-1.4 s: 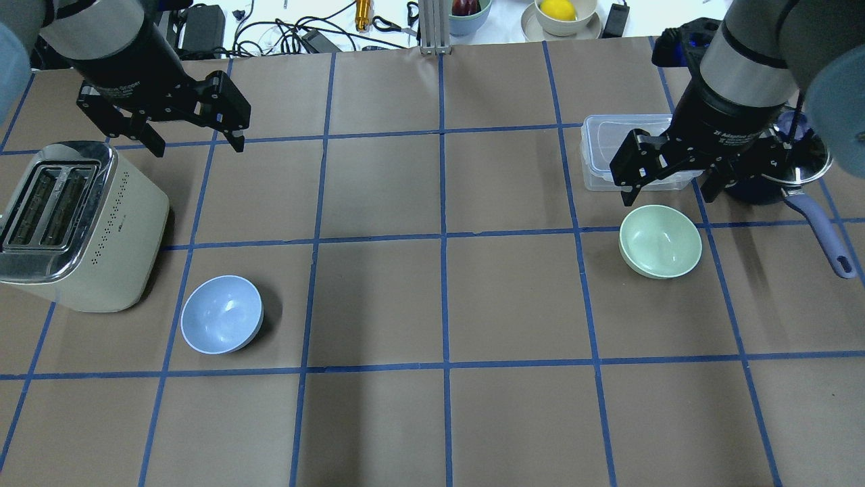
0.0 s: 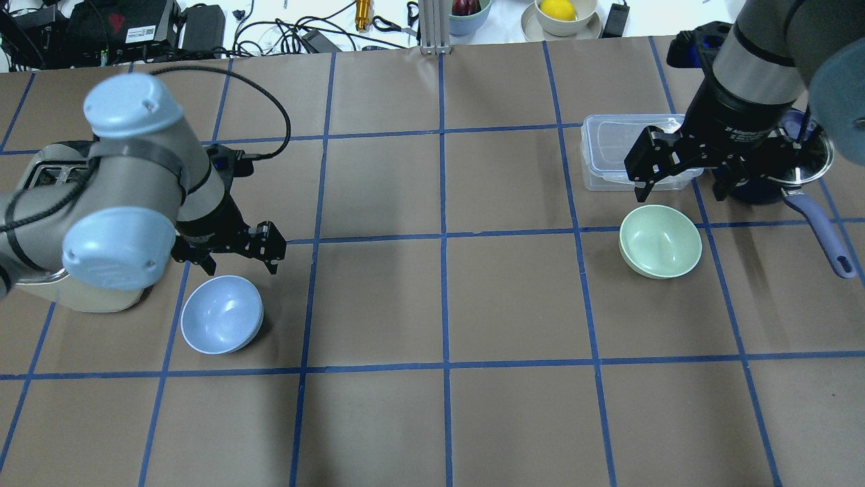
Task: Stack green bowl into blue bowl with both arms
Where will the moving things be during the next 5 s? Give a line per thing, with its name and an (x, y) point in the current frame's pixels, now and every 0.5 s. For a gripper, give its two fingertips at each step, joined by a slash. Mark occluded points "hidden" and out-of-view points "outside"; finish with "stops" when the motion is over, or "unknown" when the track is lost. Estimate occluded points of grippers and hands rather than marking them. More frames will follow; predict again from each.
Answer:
blue bowl: (222, 314) (222, 314) (222, 315) (233, 306) (310, 271) (392, 233) (420, 224) stops
green bowl: (660, 241) (660, 241) (660, 241) (660, 241) (660, 241) (660, 241) (663, 242) (670, 221) (624, 190) (528, 183) (453, 192)
robot's left gripper: (216, 269)/(272, 267) (236, 310)/(287, 307) (246, 319)/(279, 318) (271, 308)/(274, 308) (361, 246)/(364, 245) (445, 214)/(447, 214) (454, 225)/(457, 225) (446, 217)/(471, 217) (378, 176)/(433, 178) (223, 135)/(287, 135) (159, 148)/(232, 147)
robot's right gripper: (639, 198)/(711, 197) (684, 194)/(746, 196) (680, 206)/(733, 206) (679, 218)/(729, 216) (671, 240)/(716, 239) (669, 254)/(701, 252) (687, 251)/(692, 250) (703, 225)/(706, 225) (655, 197)/(658, 198) (540, 193)/(543, 193) (472, 211)/(476, 212)

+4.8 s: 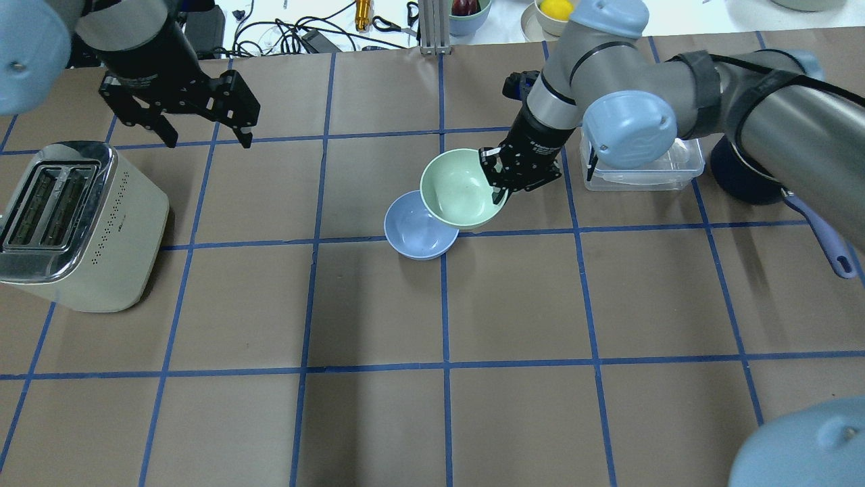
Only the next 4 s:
green bowl: (462, 187) (441, 199) (420, 211) stops
robot's left gripper: (173, 144)/(242, 144) (164, 151)/(237, 150) (173, 137)/(244, 136) (183, 139)/(253, 139) (184, 139)/(254, 140) (184, 139)/(254, 140) (184, 139)/(254, 139) (172, 127)/(243, 126) (160, 125)/(233, 123)
robot's right gripper: (492, 203)/(496, 203) (456, 216)/(460, 216) (454, 223)/(457, 224) (452, 222)/(456, 223) (445, 208)/(466, 213) (465, 174)/(517, 184) (562, 164)/(627, 174) (602, 173)/(678, 181) (607, 173)/(684, 180)

